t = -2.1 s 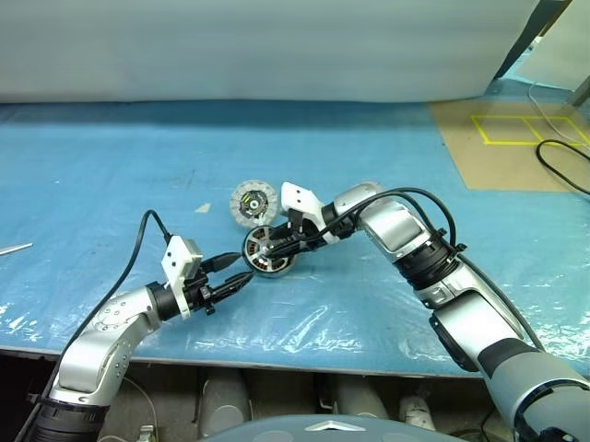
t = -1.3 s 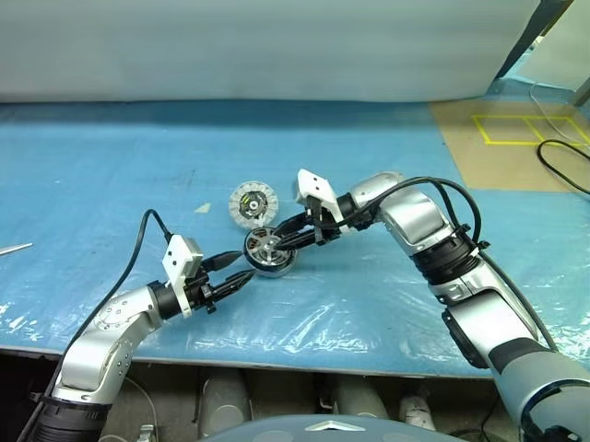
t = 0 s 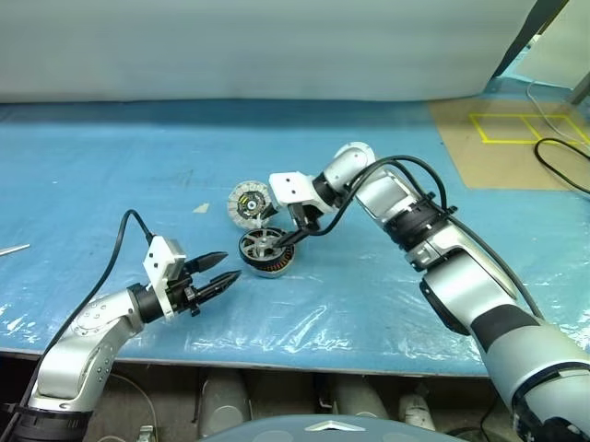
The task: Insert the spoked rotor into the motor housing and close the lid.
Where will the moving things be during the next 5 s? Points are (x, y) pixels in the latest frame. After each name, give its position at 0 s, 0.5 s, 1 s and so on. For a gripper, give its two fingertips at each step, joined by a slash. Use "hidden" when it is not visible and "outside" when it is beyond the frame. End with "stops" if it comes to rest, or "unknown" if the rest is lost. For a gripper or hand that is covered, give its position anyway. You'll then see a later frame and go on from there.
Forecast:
spoked rotor: (265, 246) (265, 246) (265, 246) (263, 243) (264, 237) (271, 237) (276, 238) (270, 242) (270, 247) stops
right gripper: (274, 245)/(260, 217) (273, 252)/(255, 226) (274, 253)/(255, 229) (271, 250)/(257, 229) (270, 241)/(262, 225) (276, 240)/(272, 225) (282, 243)/(280, 226) (284, 251)/(282, 224) (275, 243)/(273, 216) (265, 241)/(265, 223) (261, 246)/(263, 240)

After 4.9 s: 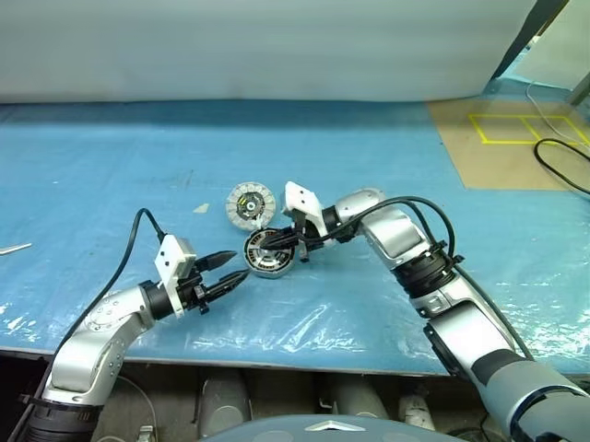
spoked rotor: (271, 250) (271, 250) (274, 250) (282, 250) (282, 250) (285, 250) hidden hidden hidden hidden hidden
round motor housing: (270, 253) (270, 253) (274, 253) (282, 253) (282, 253) (285, 254) (284, 254) (282, 255) (279, 255) stops
round silver lid: (251, 205) (254, 205) (256, 205) (265, 204) (266, 204) (286, 218) (289, 248) (285, 248) (283, 247) (282, 247) (278, 253)
left gripper: (251, 270)/(238, 252) (245, 261)/(231, 244) (223, 222)/(208, 214) (234, 202)/(230, 200) (254, 191)/(253, 185) (295, 215)/(297, 208) (289, 244)/(290, 241) (283, 228)/(282, 224) (262, 240)/(260, 237) (242, 253)/(239, 250) (235, 258)/(232, 256)
right gripper: (260, 246)/(263, 240) (263, 244)/(265, 239) (255, 217)/(257, 214) (282, 221)/(284, 217) (300, 247)/(301, 243) (306, 246)/(308, 242) (305, 241)/(307, 238) (295, 237)/(297, 231) (288, 249)/(291, 229) (280, 261)/(285, 228) (277, 249)/(280, 232)

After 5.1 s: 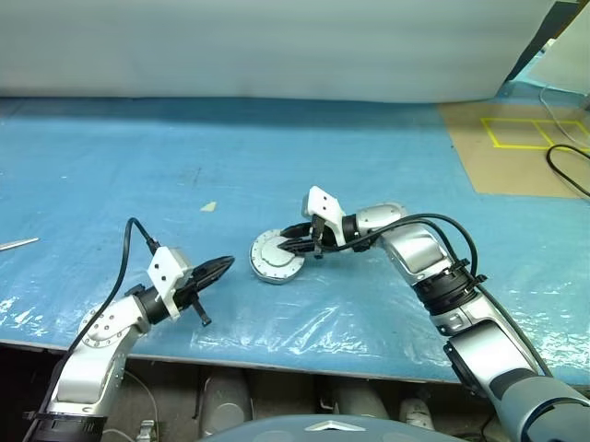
right gripper: (277, 246)/(279, 233) (275, 248)/(278, 234) (268, 259)/(274, 226) (262, 270)/(267, 231) (263, 271)/(267, 237) (267, 270)/(270, 237) (270, 269)/(274, 237) (270, 269)/(274, 237) (269, 268)/(273, 237) stops

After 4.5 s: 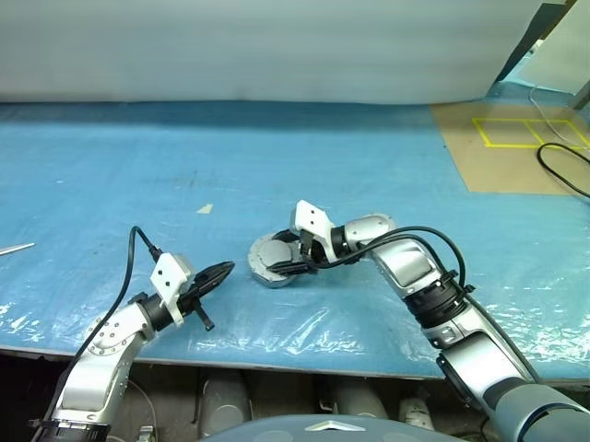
round motor housing: (275, 262) (274, 262) (273, 262) (273, 262) (274, 262) (275, 262) (276, 264) (288, 261) (288, 259) (295, 259) (296, 258)
round silver lid: (276, 257) (274, 257) (273, 257) (273, 257) (274, 257) (276, 257) (276, 259) (287, 255) (288, 254) (295, 254) (296, 254)
left gripper: (235, 264)/(232, 262) (238, 263)/(235, 261) (240, 263)/(237, 260) (257, 254)/(254, 251) (256, 251)/(254, 248) (257, 248)/(254, 246) (258, 252)/(255, 250) (264, 256)/(261, 254) (262, 258)/(259, 256) (262, 257)/(260, 255) (271, 246)/(269, 243)
right gripper: (266, 268)/(272, 238) (265, 269)/(270, 238) (264, 270)/(269, 238) (263, 270)/(268, 239) (265, 270)/(269, 239) (265, 270)/(271, 238) (265, 272)/(274, 233) (276, 245)/(286, 213) (283, 248)/(297, 221) (296, 243)/(313, 227) (299, 245)/(316, 230)

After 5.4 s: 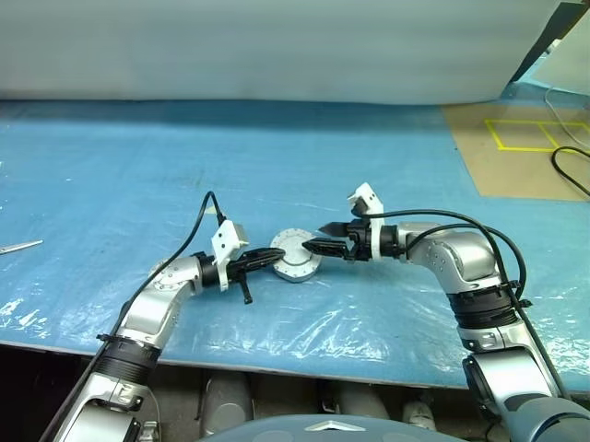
round motor housing: (296, 257) (297, 257) (295, 257) (296, 257) (296, 257) (296, 257) (288, 249) (286, 247) (279, 243) (261, 205) (262, 206)
round silver lid: (296, 252) (297, 252) (295, 252) (296, 252) (296, 251) (296, 251) (287, 242) (285, 241) (278, 238) (259, 201) (261, 202)
left gripper: (286, 252)/(283, 250) (278, 253)/(275, 250) (279, 259)/(276, 257) (281, 259)/(278, 256) (281, 258)/(278, 255) (282, 257)/(279, 254) (275, 255)/(272, 252) (275, 253)/(272, 250) (225, 215)/(228, 210) (214, 215)/(218, 205) (240, 207)/(245, 195)
right gripper: (301, 244)/(318, 229) (303, 246)/(321, 231) (306, 247)/(323, 232) (305, 251)/(320, 239) (312, 267)/(316, 264) (299, 256)/(304, 259) (300, 252)/(304, 257) (297, 250)/(301, 255) (291, 244)/(296, 250) (277, 211)/(282, 218) (277, 212)/(282, 219)

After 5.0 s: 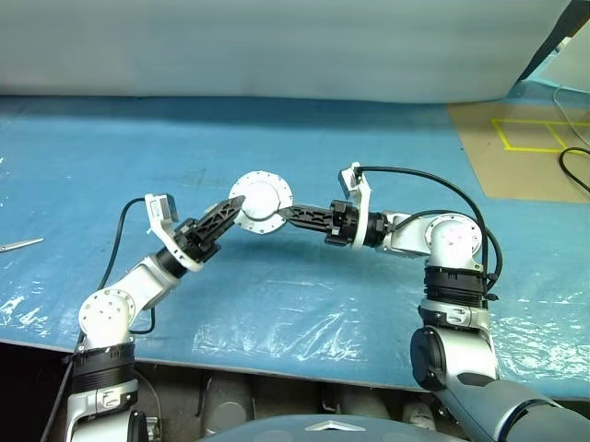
round motor housing: (262, 206) (270, 203) (261, 205) (260, 206) (262, 204) (265, 200) (258, 190) (200, 196) (189, 198) (182, 199) (180, 199)
round silver lid: (261, 202) (269, 199) (260, 201) (259, 202) (261, 199) (264, 195) (257, 184) (199, 192) (188, 194) (181, 195) (179, 195)
left gripper: (240, 207)/(245, 195) (253, 197)/(259, 183) (237, 204)/(241, 192) (256, 203)/(265, 191) (260, 200)/(268, 187) (263, 196)/(271, 183) (257, 184)/(263, 171) (202, 192)/(204, 180) (195, 196)/(195, 182) (203, 201)/(197, 186) (237, 206)/(224, 191)
right gripper: (277, 212)/(282, 219) (284, 208)/(289, 215) (277, 210)/(282, 217) (276, 211)/(281, 218) (276, 208)/(282, 217) (277, 205)/(283, 215) (272, 204)/(278, 212) (274, 205)/(280, 212) (272, 207)/(278, 213) (284, 204)/(293, 205) (300, 200)/(313, 195)

